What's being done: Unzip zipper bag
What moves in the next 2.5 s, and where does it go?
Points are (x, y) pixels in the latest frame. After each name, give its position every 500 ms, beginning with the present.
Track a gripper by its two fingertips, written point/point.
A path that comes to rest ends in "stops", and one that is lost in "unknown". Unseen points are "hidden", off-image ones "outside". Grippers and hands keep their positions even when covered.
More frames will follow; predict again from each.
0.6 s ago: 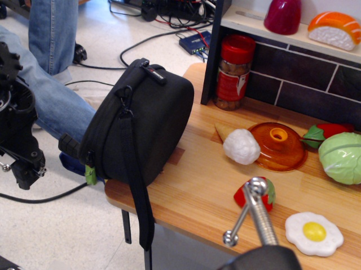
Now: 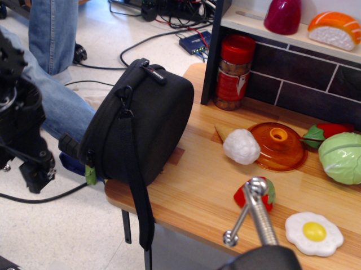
black zippered case: (137, 127) (137, 127) (137, 127) (138, 126) (141, 124) (144, 120)
black robot gripper: (1, 168)/(35, 192) (38, 174)/(72, 201) (64, 177)/(97, 200) (73, 180)/(89, 190) (84, 157)/(93, 163) (97, 116)/(107, 119)

